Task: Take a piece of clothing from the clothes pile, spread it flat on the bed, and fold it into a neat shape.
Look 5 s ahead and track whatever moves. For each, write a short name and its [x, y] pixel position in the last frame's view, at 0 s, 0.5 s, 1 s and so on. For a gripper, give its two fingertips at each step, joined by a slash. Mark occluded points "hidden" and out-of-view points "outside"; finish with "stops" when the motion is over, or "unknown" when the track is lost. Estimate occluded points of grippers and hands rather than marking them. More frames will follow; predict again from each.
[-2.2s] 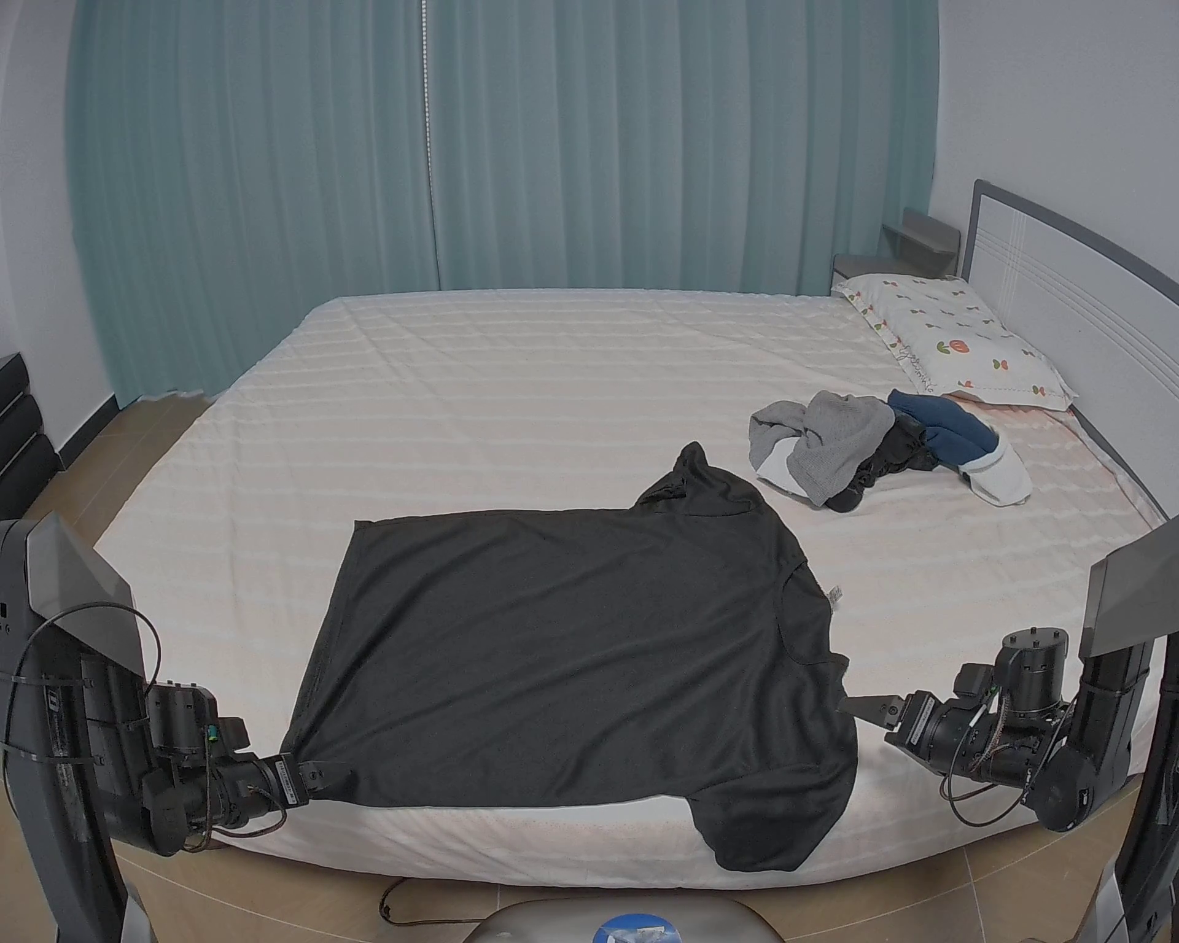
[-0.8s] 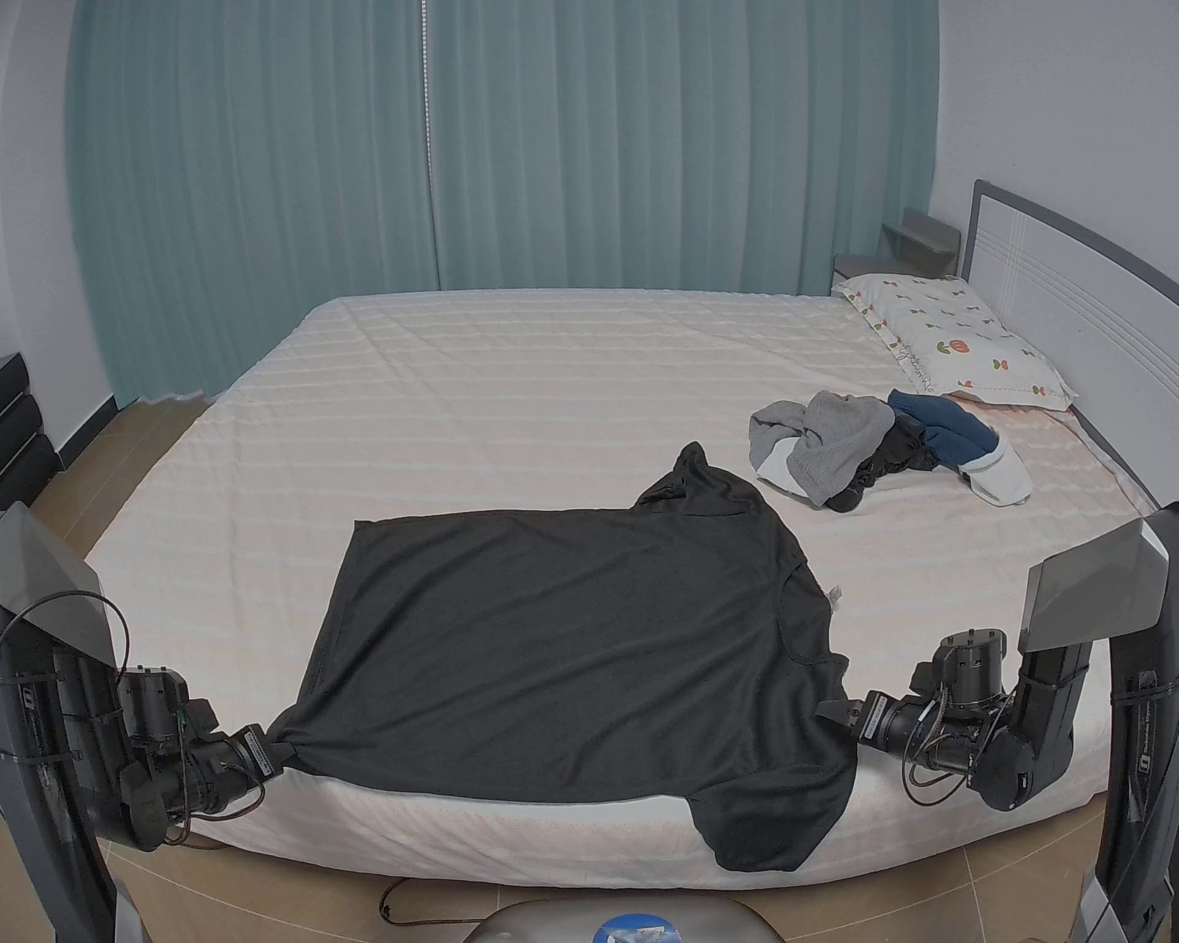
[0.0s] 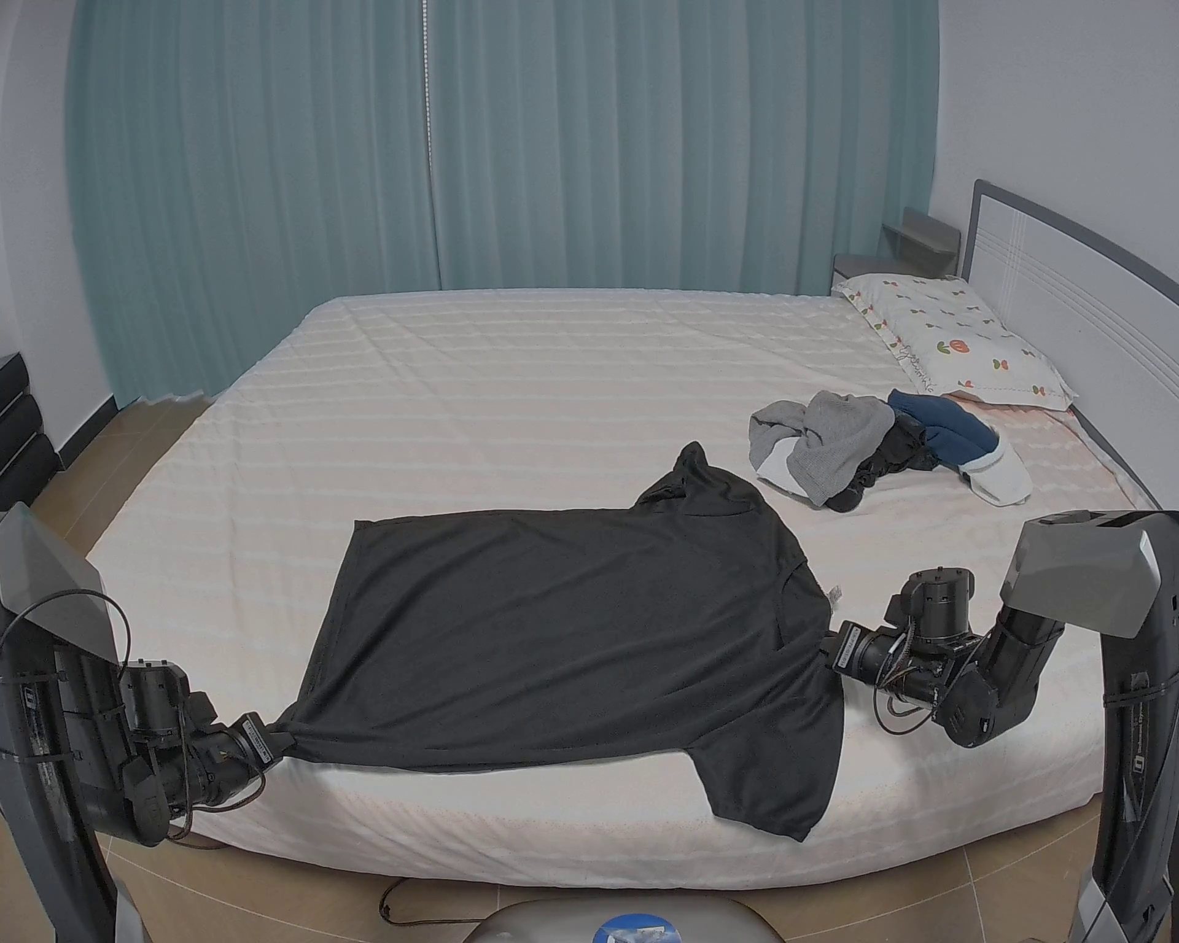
black T-shirt: [599, 645] [597, 645] [597, 646] [597, 646] [597, 646] [597, 652] [598, 661] [599, 670] [598, 693] [597, 719] [597, 725]
robot's left gripper: [287, 742]/[291, 739] [289, 743]/[292, 740] [290, 747]/[293, 744] [291, 749]/[294, 747] [292, 749]/[295, 747] [291, 749]/[294, 747] [285, 767]/[289, 765] [279, 781]/[283, 780] [277, 817]/[281, 817] [273, 845]/[278, 846] [266, 848]/[270, 849]
robot's right gripper: [828, 635]/[831, 636] [817, 616]/[872, 641] [819, 698]/[872, 718] [788, 737]/[843, 752] [807, 742]/[831, 748] [853, 758]/[856, 759] [881, 774]/[884, 775] [896, 798]/[899, 799] [917, 817]/[920, 817] [937, 834]/[941, 834] [943, 831]/[946, 831]

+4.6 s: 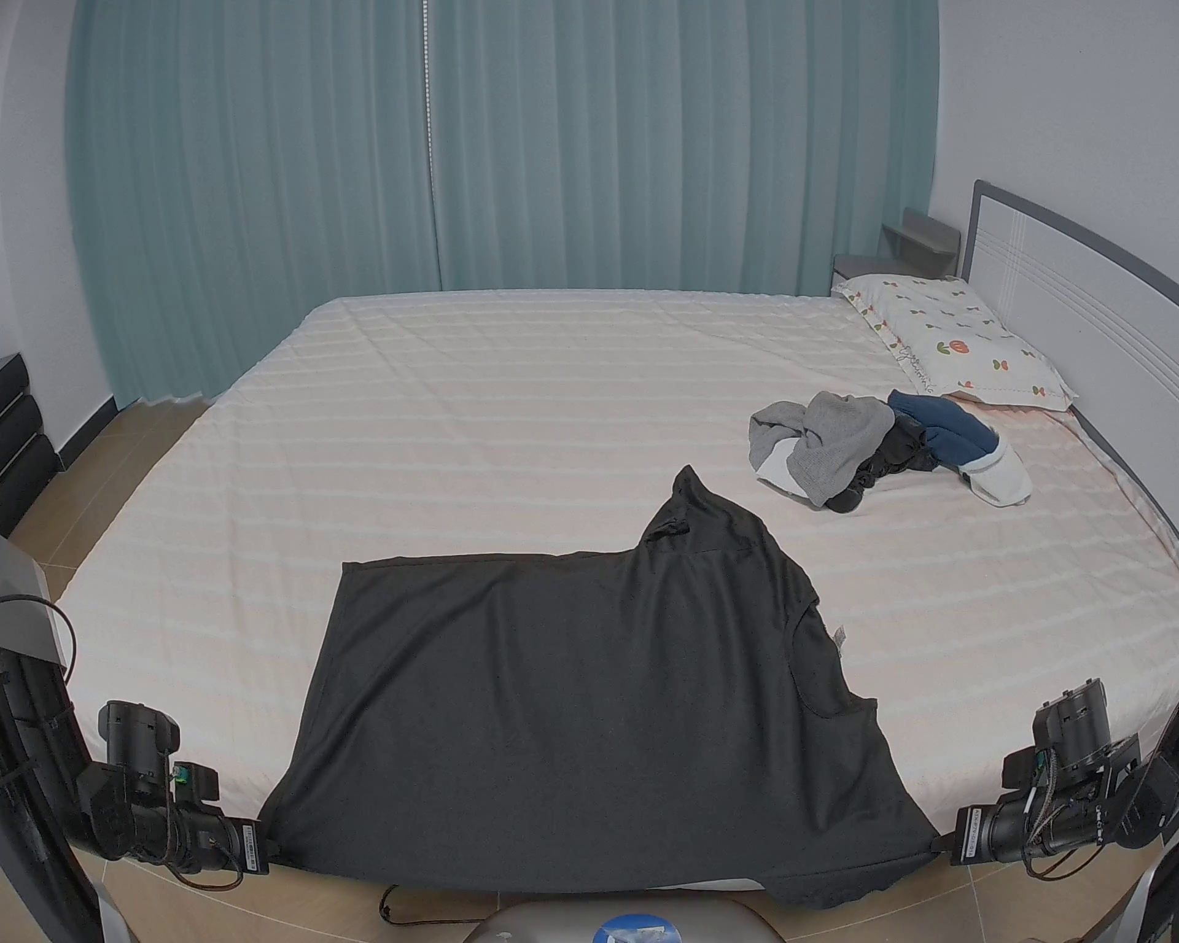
black T-shirt: [597, 724] [597, 726] [588, 678] [588, 673] [588, 671] [589, 668] [592, 666] [592, 665] [591, 665] [591, 668] [591, 680]
robot's left gripper: [269, 847]/[274, 848] [265, 840]/[269, 841] [276, 751]/[280, 749] [281, 717]/[284, 714] [277, 722]/[280, 719] [290, 706]/[294, 703] [308, 686]/[311, 682] [314, 677]/[317, 673] [300, 701]/[337, 643] [285, 698]/[318, 632] [285, 712]/[320, 645]
robot's right gripper: [940, 834]/[943, 834] [941, 819]/[945, 819] [924, 734]/[928, 735] [905, 694]/[908, 695] [914, 694]/[918, 695] [906, 676]/[909, 678] [883, 635]/[886, 637] [870, 652]/[873, 654] [845, 629]/[888, 668] [889, 632]/[924, 685] [880, 632]/[902, 695]

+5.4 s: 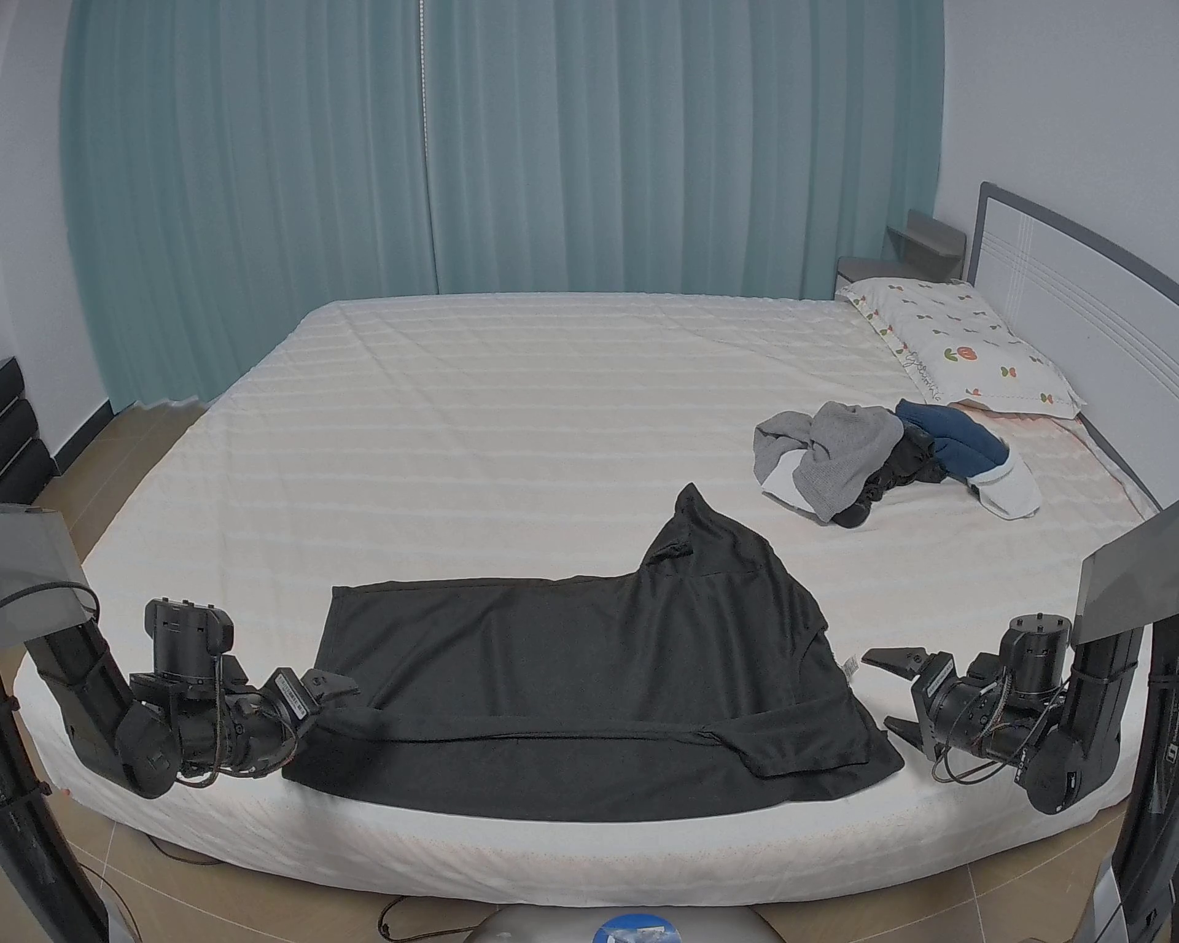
robot's left gripper: [303, 742]/[353, 688] [341, 744]/[395, 692] [335, 696]/[373, 630] [316, 668]/[347, 601] [314, 662]/[355, 593] [404, 724]/[467, 667] [419, 735]/[483, 683] [417, 702]/[471, 640] [389, 681]/[435, 615] [329, 665]/[375, 605] [315, 693]/[369, 648]
robot's right gripper: [869, 649]/[889, 712] [862, 662]/[884, 722] [859, 664]/[881, 724] [858, 666]/[881, 725] [858, 667]/[881, 727] [854, 675]/[880, 732] [852, 679]/[879, 735] [849, 680]/[877, 736] stops

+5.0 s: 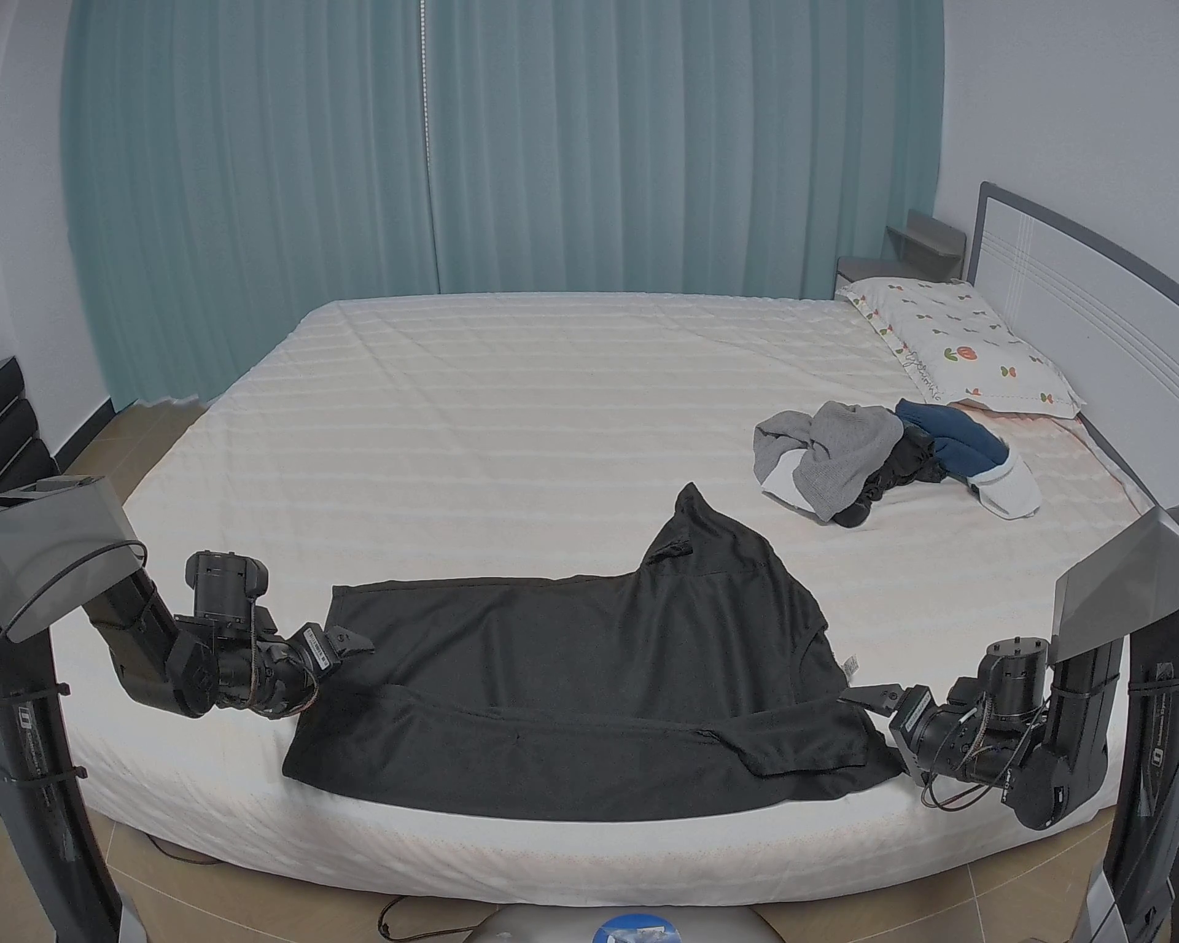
robot's left gripper: [315, 693]/[369, 648] [317, 691]/[371, 647] [337, 683]/[347, 675] [328, 683]/[332, 680] [321, 686]/[324, 683] stops
robot's right gripper: [846, 688]/[876, 741] [846, 689]/[875, 742] [846, 689]/[875, 742] [849, 674]/[882, 726] [813, 656]/[862, 690] [795, 643]/[851, 663] [791, 632]/[847, 652] [781, 655]/[836, 672] [781, 656]/[833, 672] [793, 663]/[841, 681] [824, 679]/[826, 680]

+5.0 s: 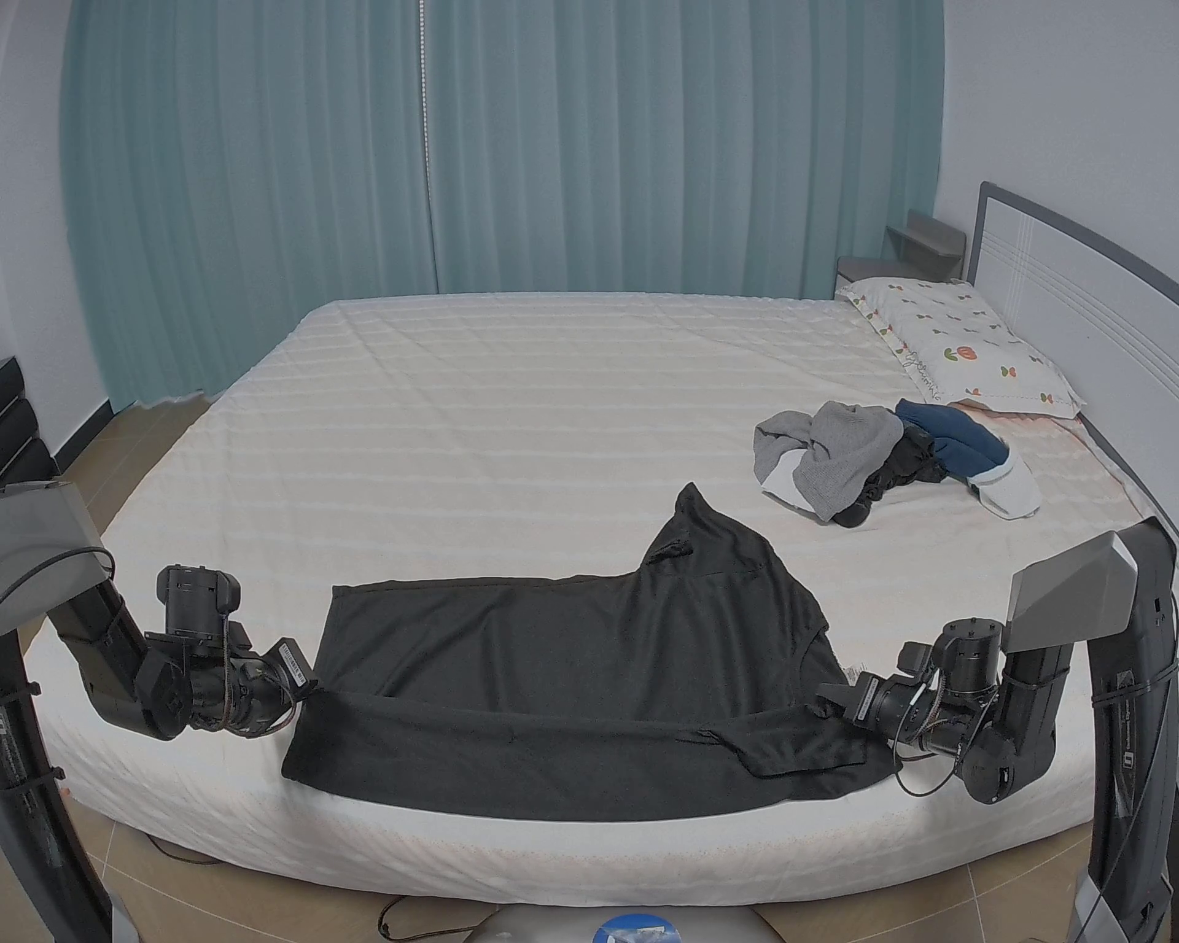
robot's left gripper: [317, 689]/[320, 686] [311, 691]/[314, 688] [295, 707]/[299, 705] [281, 740]/[285, 739] [268, 744]/[272, 743] [270, 733]/[275, 732] [293, 720]/[297, 718] [305, 702]/[309, 699] [314, 712]/[318, 710] [297, 728]/[342, 695] [279, 718]/[335, 671]
robot's right gripper: [824, 679]/[826, 680] [844, 667]/[847, 669] [885, 662]/[887, 664] [905, 668]/[907, 670] [910, 671]/[912, 672] [903, 668]/[905, 669] [879, 655]/[881, 657] [865, 656]/[868, 658] [855, 666]/[857, 668] [834, 666]/[869, 690] [879, 633]/[901, 685]

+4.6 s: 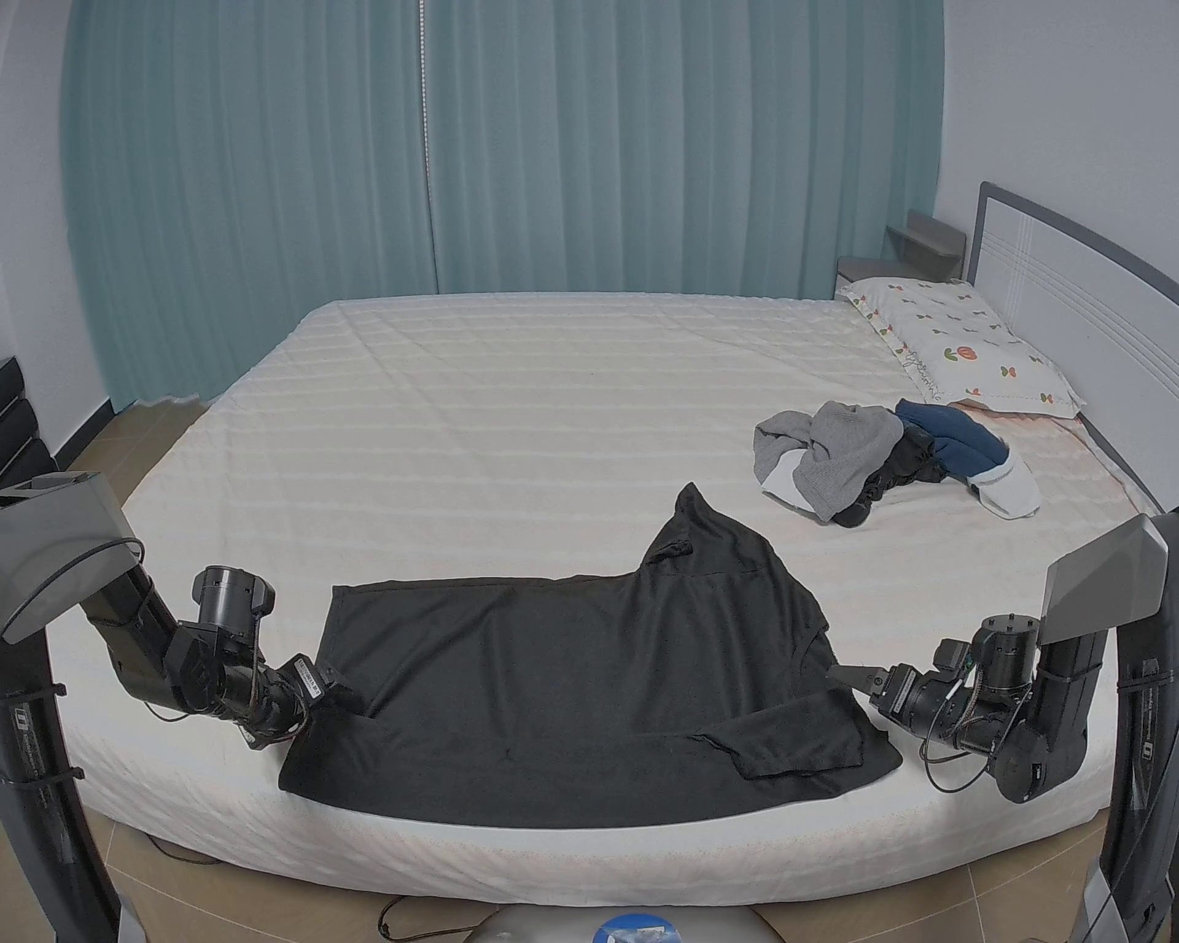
black T-shirt: [591, 693] [591, 693] [601, 693] [612, 700] [612, 731] stops
robot's left gripper: [290, 732]/[347, 690] [277, 714]/[333, 665] [272, 707]/[326, 656] [274, 704]/[327, 651] [290, 688]/[337, 627] [319, 627]/[365, 573] [332, 608]/[374, 562] [341, 623]/[384, 578] [342, 628]/[387, 586] [362, 610]/[365, 607] [351, 605]/[353, 603]
robot's right gripper: [835, 662]/[875, 690] [884, 630]/[903, 683] [885, 633]/[905, 686] [883, 634]/[903, 687] [882, 637]/[902, 689] [878, 638]/[899, 690] [873, 645]/[897, 694] stops

